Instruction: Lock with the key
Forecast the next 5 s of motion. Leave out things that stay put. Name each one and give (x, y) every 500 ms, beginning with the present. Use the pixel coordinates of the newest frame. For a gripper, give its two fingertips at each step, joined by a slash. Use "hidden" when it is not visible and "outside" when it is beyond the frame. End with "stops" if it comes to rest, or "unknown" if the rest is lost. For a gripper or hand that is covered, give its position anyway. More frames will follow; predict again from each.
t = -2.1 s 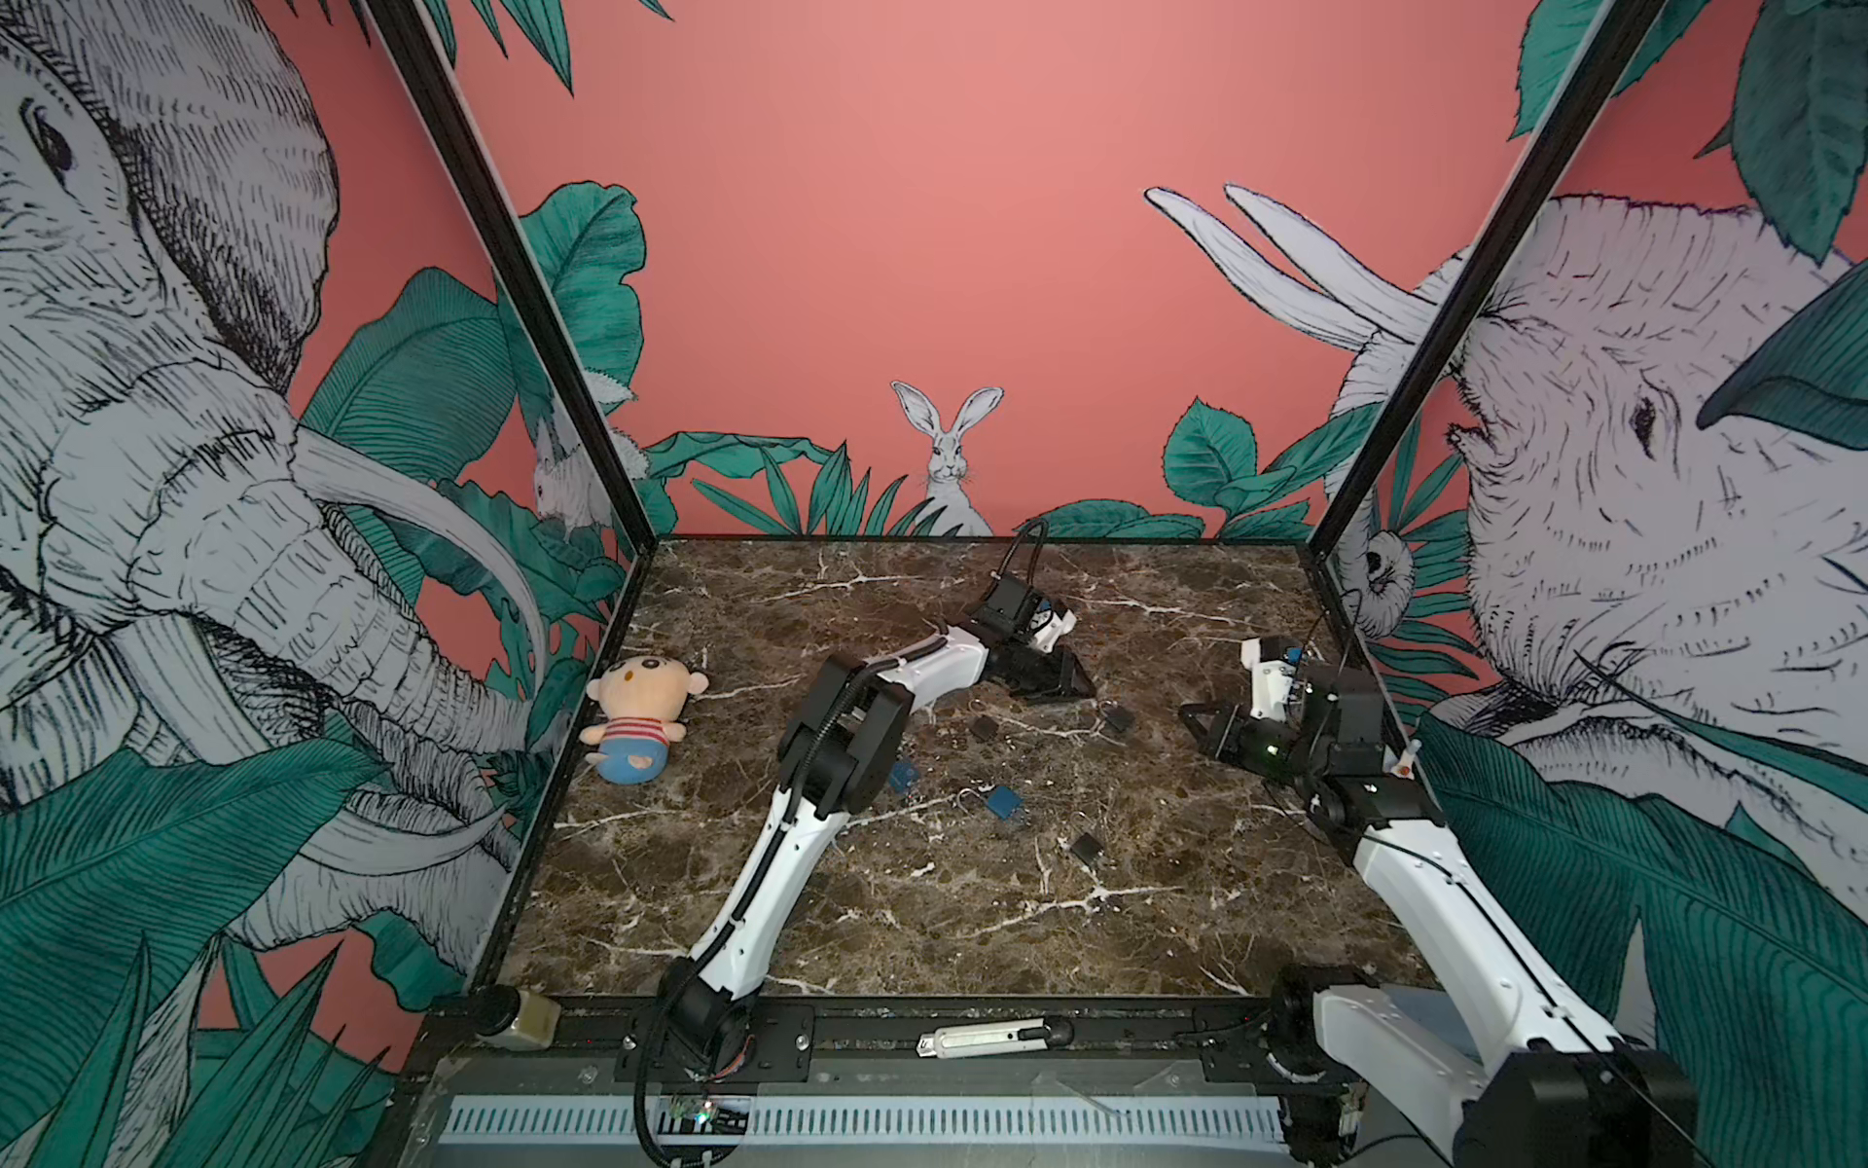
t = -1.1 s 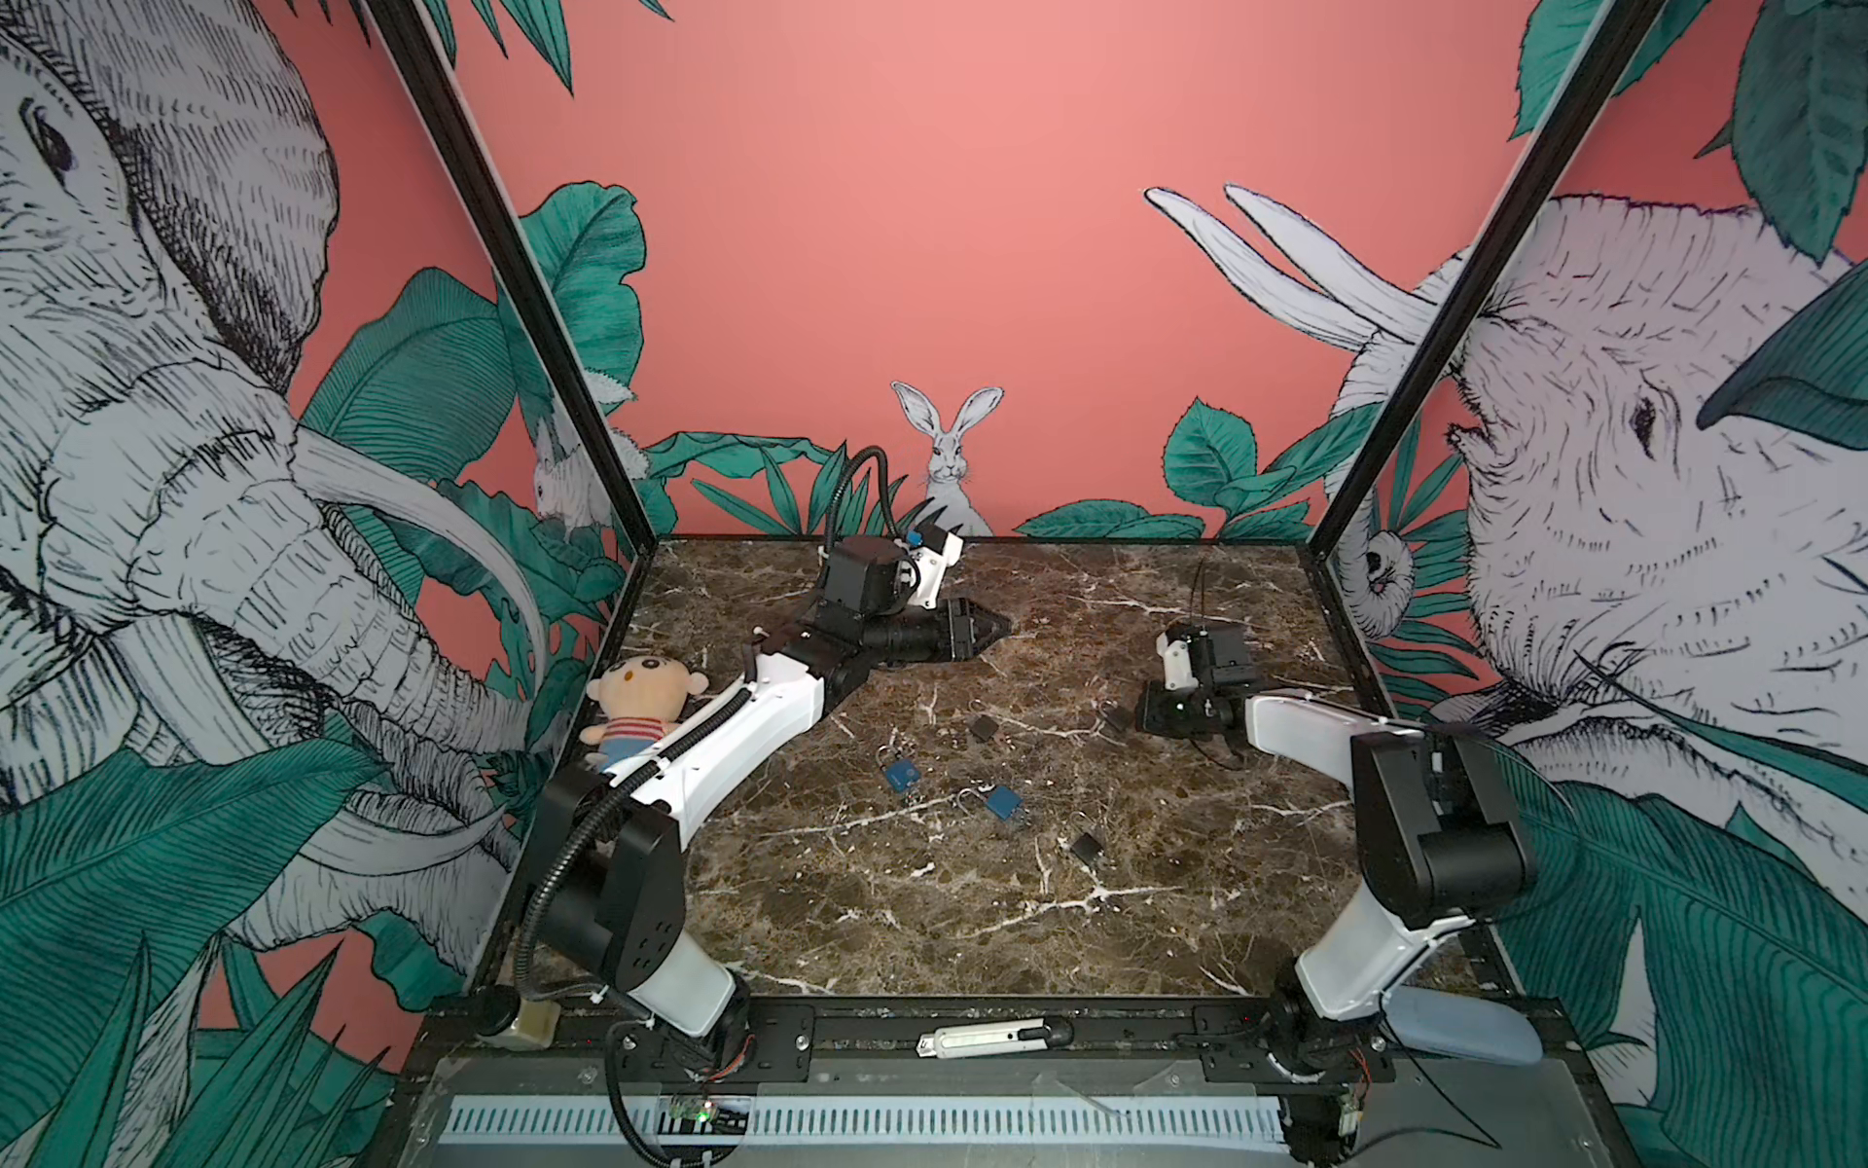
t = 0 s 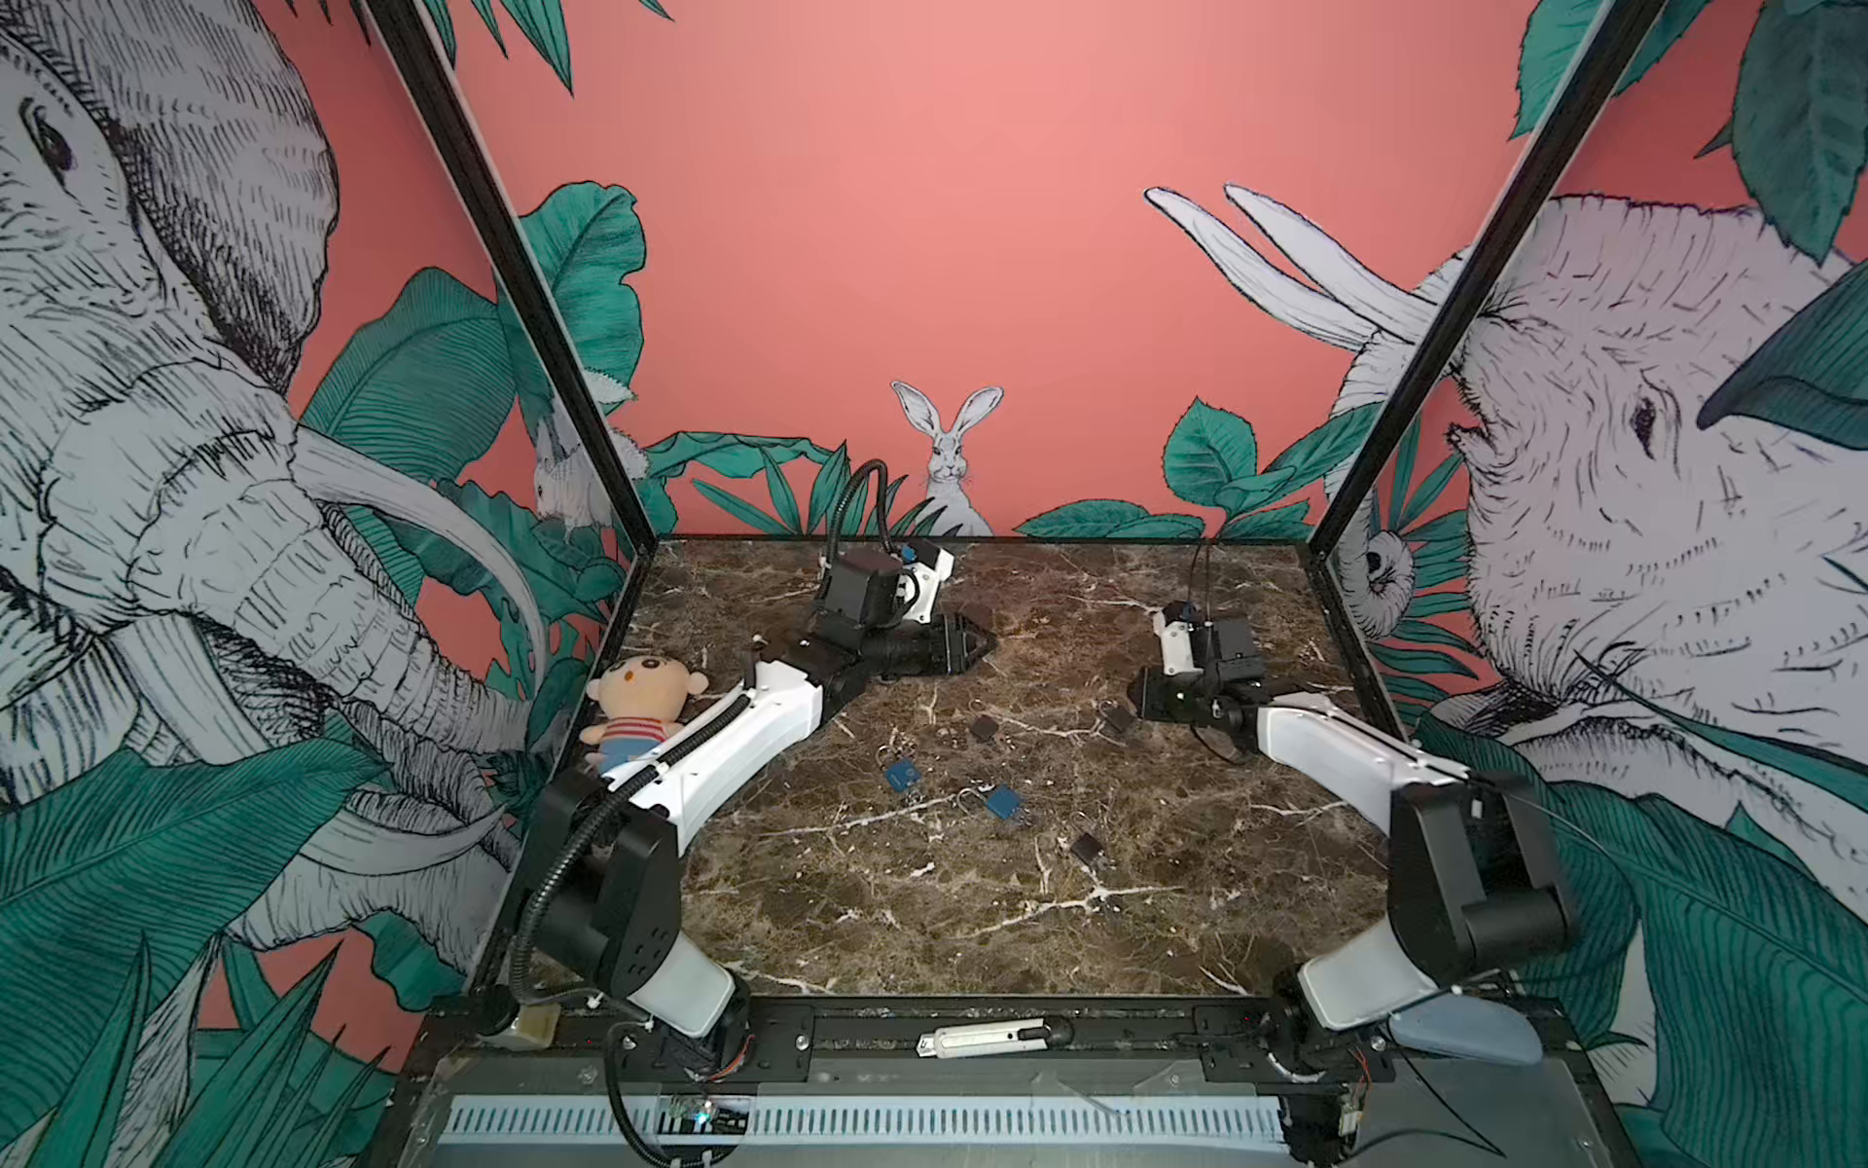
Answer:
robot's left gripper: (975, 642)/(994, 640) (932, 688)/(952, 687) (917, 706)/(938, 705) (918, 708)/(939, 707) (920, 710)/(941, 709) (922, 709)/(942, 707) (923, 710)/(944, 709) (946, 719)/(964, 718) (1008, 734)/(1026, 734) (1042, 742)/(1059, 741) (1060, 739)/(1070, 739)
robot's right gripper: (1126, 690)/(1137, 692) (1083, 785)/(1097, 780) (1075, 852)/(1101, 837) (1075, 865)/(1100, 849) (1078, 860)/(1097, 848) (1071, 856)/(1092, 842) (1070, 851)/(1084, 841) (1051, 808)/(1066, 797) (1050, 788)/(1065, 776) stops

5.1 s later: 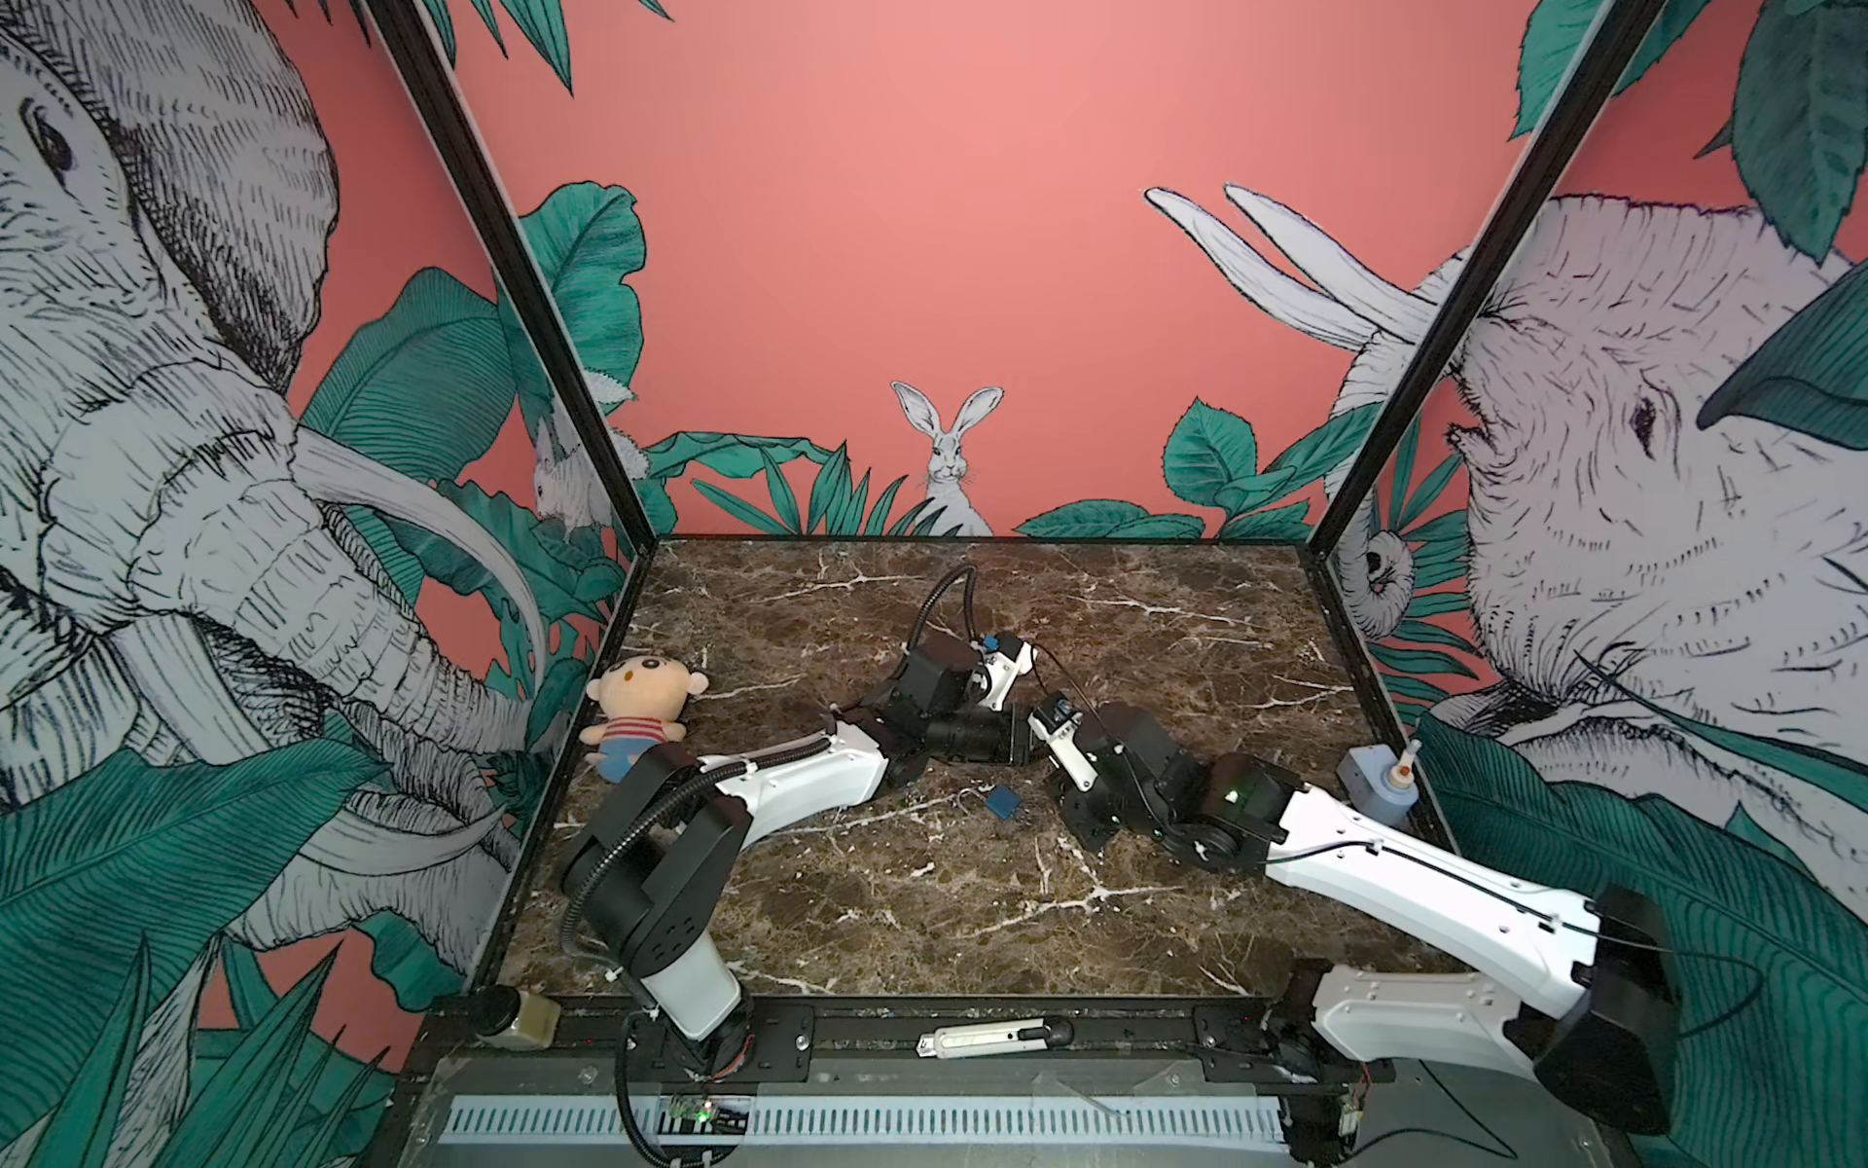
black padlock: hidden hidden hidden (1083, 710) (1083, 697) (1083, 696) (1083, 694) (1085, 688) (1074, 678) (1017, 667) (1033, 706)
robot's left gripper: (1061, 743)/(1071, 742) (1071, 744)/(1072, 744) (1074, 726)/(1075, 726) (1086, 663)/(1087, 663) (1086, 659)/(1088, 659) (1087, 659)/(1088, 658) (1088, 660)/(1089, 659) (1088, 659)/(1089, 658) (1054, 649)/(1070, 640) (998, 636)/(1010, 638) (1036, 687)/(1044, 691)
robot's right gripper: (1050, 790)/(1065, 778) (1054, 782)/(1057, 780) (1072, 771)/(1098, 755) (1094, 754)/(1118, 742) (1081, 728)/(1101, 713) (1074, 713)/(1086, 703) (1075, 709)/(1086, 700) (1075, 708)/(1080, 704) (1072, 709)/(1076, 706) (1060, 761)/(1063, 757) (1047, 760)/(1050, 757)

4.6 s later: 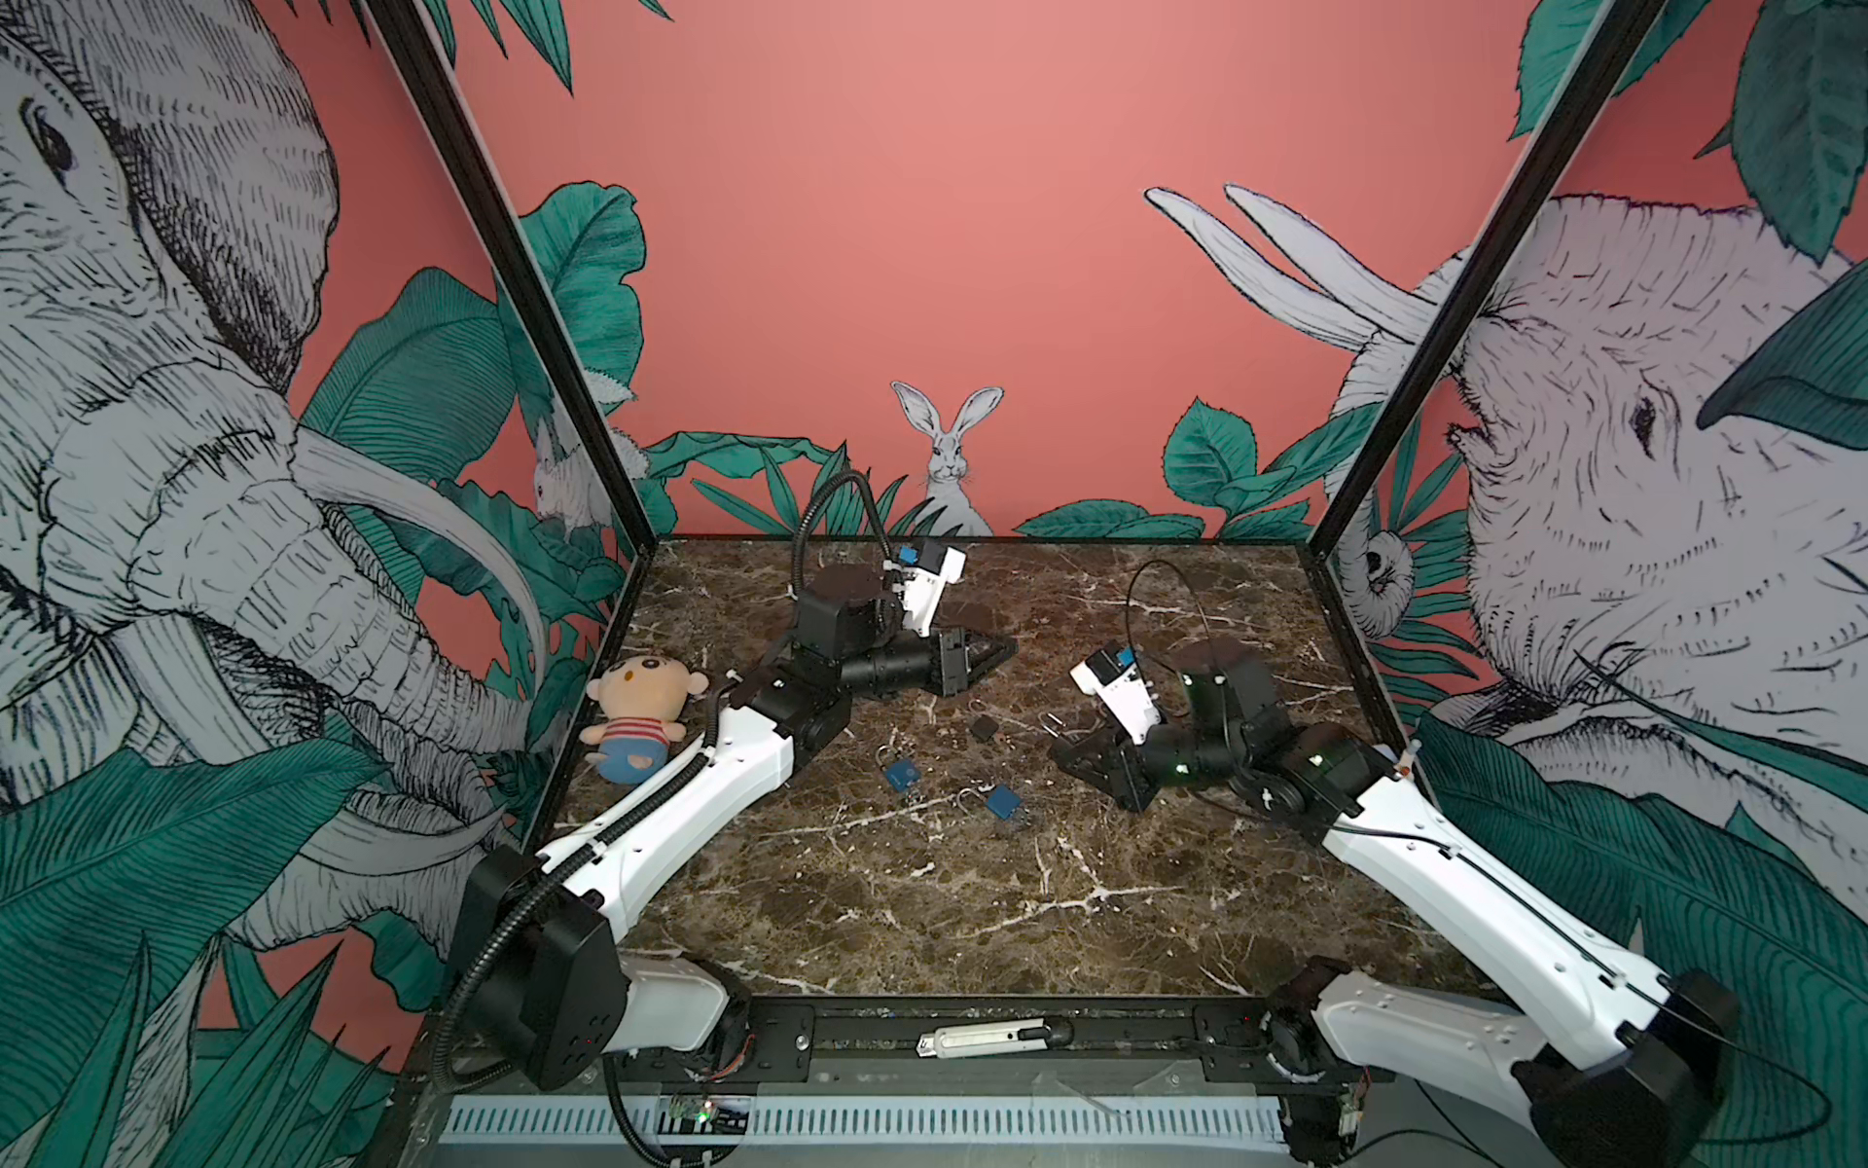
black padlock: (1010, 666) (1037, 712) (1040, 724) (1032, 726) stops
robot's left gripper: (1003, 643)/(1014, 646) (1039, 692)/(1046, 695) (1038, 699)/(1045, 703) (1021, 703)/(1028, 707) (1020, 709)/(1026, 712) (1019, 710)/(1023, 713) (1021, 711)/(1022, 712) stops

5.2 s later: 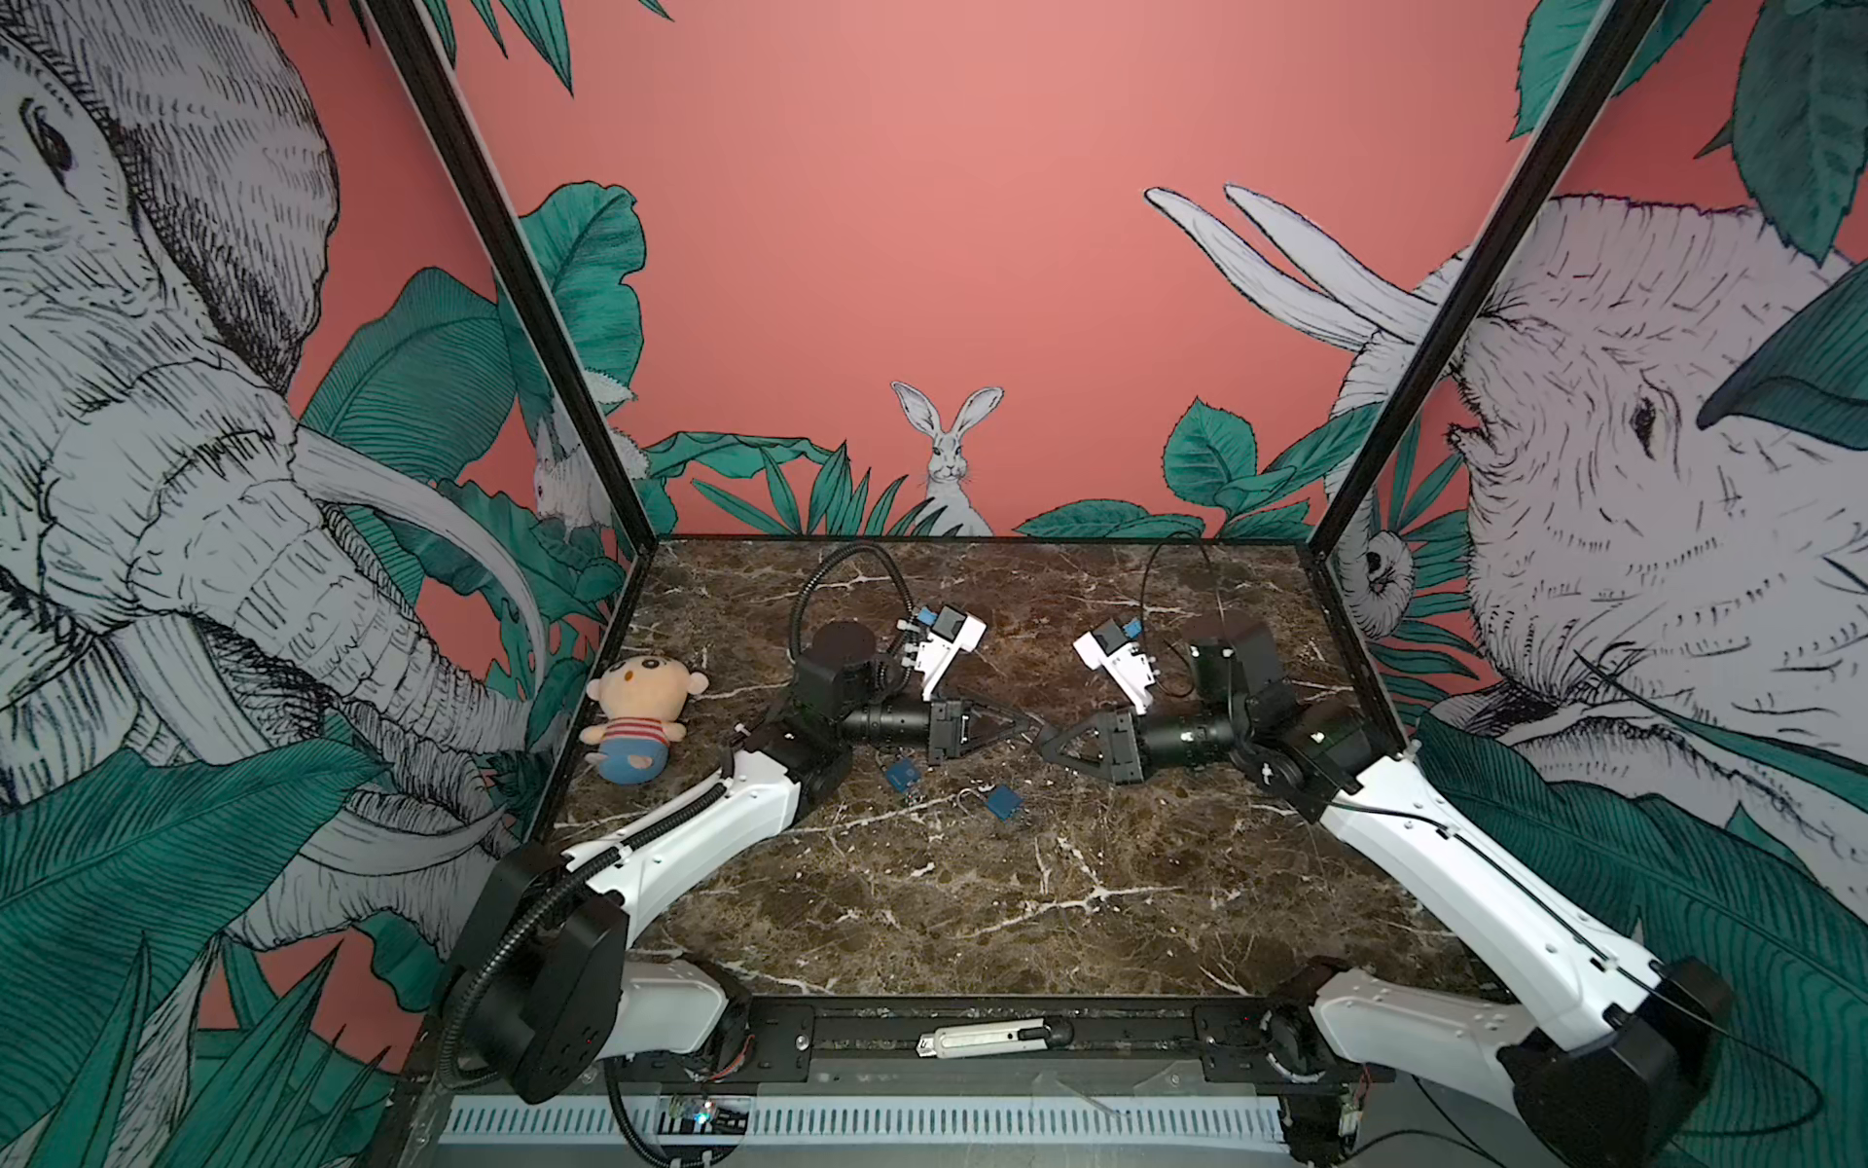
black padlock: (1027, 736) (1030, 745) (1030, 745) (1022, 733) (1016, 721) (1013, 717) (1011, 712) (1010, 710) (1013, 709) (1013, 707) (1019, 683)
small silver key: hidden hidden hidden (1033, 745) (1027, 733) (1025, 730) (1023, 726) (1022, 724) (1025, 724) (1027, 724) (1036, 701)
robot's left gripper: (1029, 726)/(1029, 727) (1030, 735)/(1031, 736) (1030, 739)/(1031, 740) (1016, 718)/(1017, 719) (1008, 704)/(1013, 709) (994, 698)/(999, 702) (989, 694)/(995, 699) (997, 694)/(1000, 698) (1011, 696)/(1011, 697) (1010, 686)/(1010, 686) (1011, 662)/(1012, 663)
robot's right gripper: (1041, 753)/(1043, 752) (1040, 758)/(1042, 757) (1033, 760)/(1036, 760) (1025, 752)/(1027, 750) (1016, 739)/(1018, 737) (1017, 736)/(1018, 734) (1015, 733)/(1015, 731) (1008, 732)/(1009, 730) (1008, 732)/(1009, 731) (1012, 738)/(1016, 731) (1033, 737)/(1039, 730)

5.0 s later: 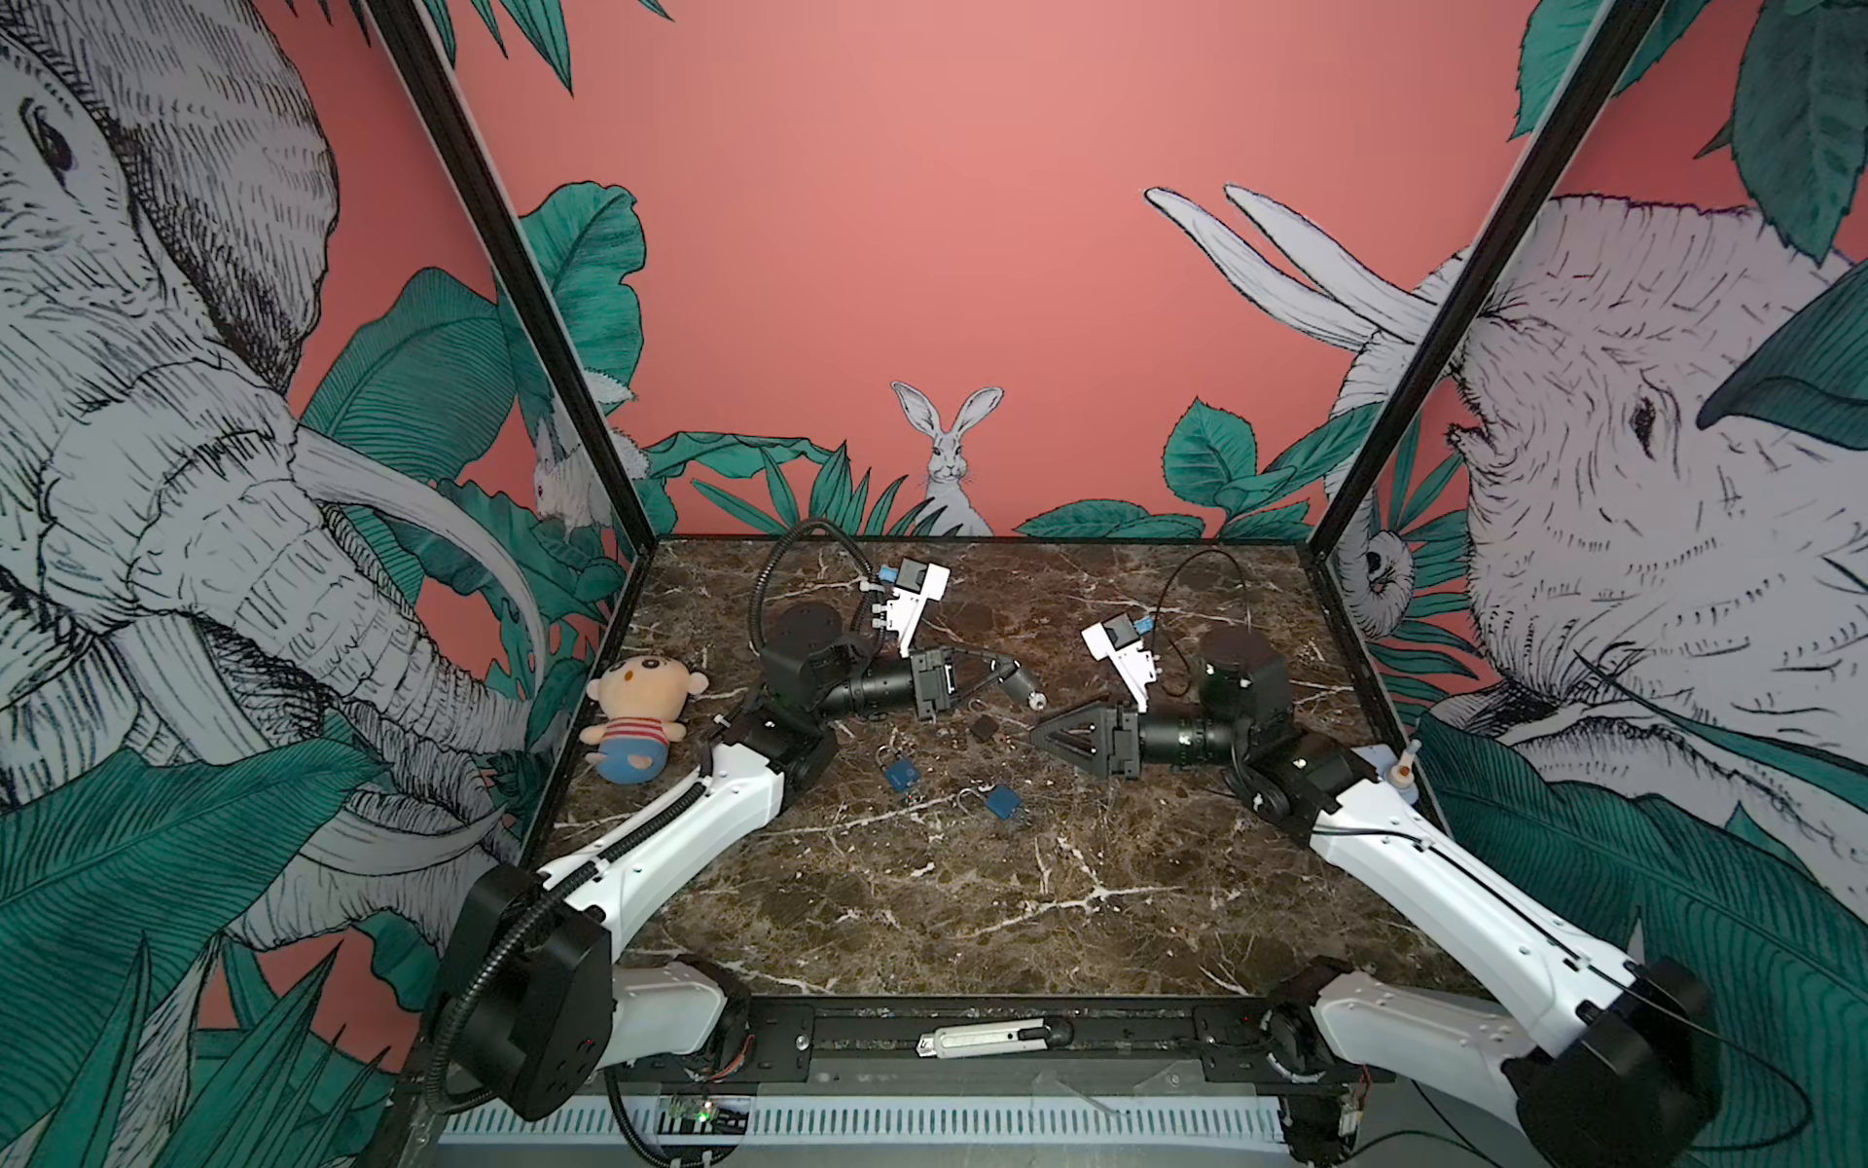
black padlock: (1019, 683) (1019, 683) (1019, 683) (1015, 675) (1032, 687) (1101, 762) (1127, 788) stops
robot's left gripper: (1011, 662)/(1012, 663) (1011, 662)/(1012, 663) (1012, 660)/(1012, 660) (999, 635)/(999, 636) (1013, 652)/(1014, 652) (1107, 761)/(1108, 761) (1135, 775)/(1136, 775) (1137, 779)/(1145, 780) (1115, 766)/(1133, 769) (1065, 691)/(1084, 694) (1005, 677)/(1027, 684)
robot's right gripper: (1033, 737)/(1039, 730) (1031, 709)/(1034, 705) (1032, 706)/(1032, 705) (1046, 725)/(1046, 725) (1120, 721)/(1120, 721) (1191, 736)/(1191, 736) (1193, 746)/(1193, 746) (1191, 753)/(1191, 753) (1199, 768)/(1199, 768) (1175, 785)/(1175, 785) (1159, 801)/(1159, 801)

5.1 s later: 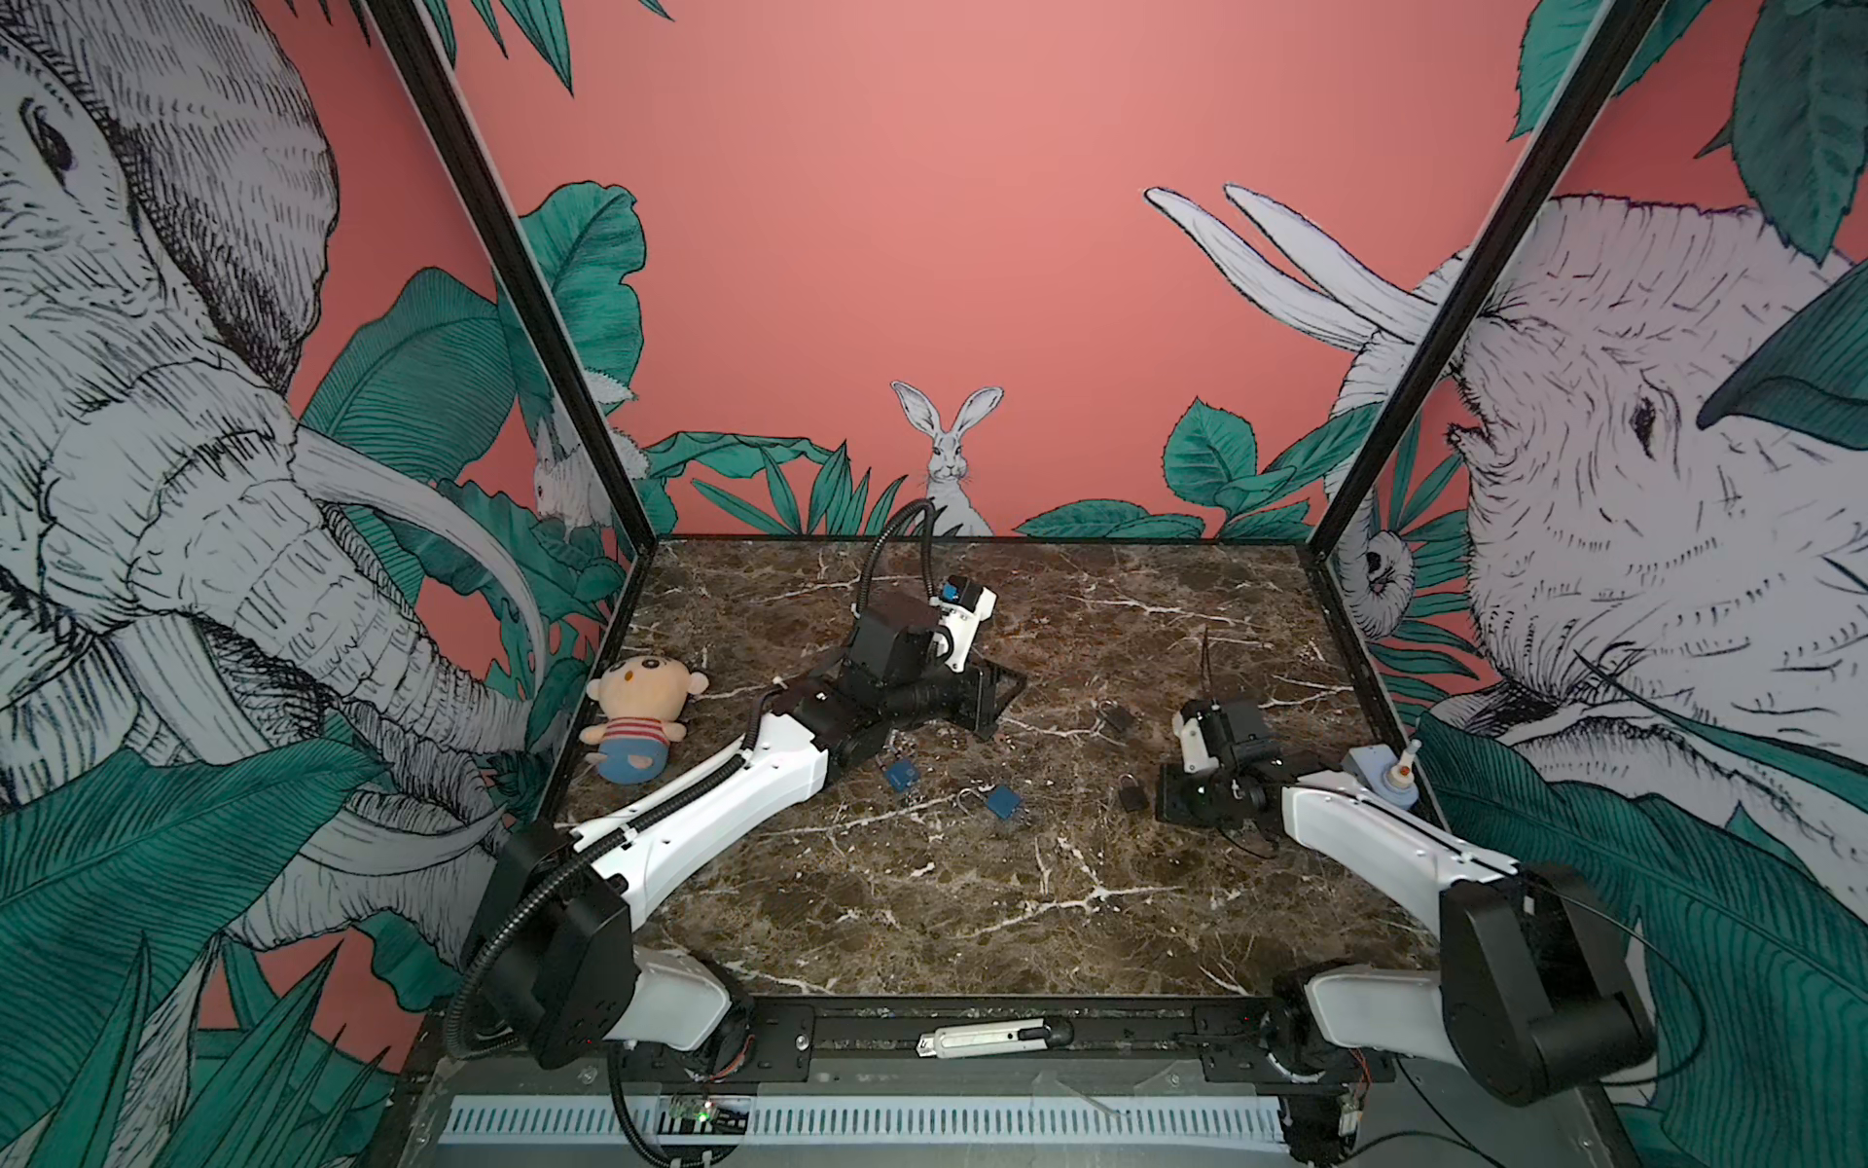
robot's left gripper: (1002, 675)/(1025, 682) (1001, 680)/(1024, 687) (1001, 682)/(1023, 690) (941, 683)/(962, 685) (884, 693)/(903, 688) (874, 698)/(894, 693) (874, 699)/(893, 693) (876, 699)/(895, 693) (877, 701)/(897, 695) (897, 715)/(913, 710) (954, 727)/(970, 725)
robot's right gripper: (1157, 801)/(1158, 801) (1149, 792)/(1150, 792) (1145, 785)/(1153, 786) (1118, 766)/(1127, 765) (1013, 790)/(1029, 780) (984, 810)/(1008, 791) (984, 812)/(1007, 792) (985, 813)/(1007, 795) (986, 811)/(1001, 798) (985, 778)/(1001, 765) (999, 747)/(1016, 736)

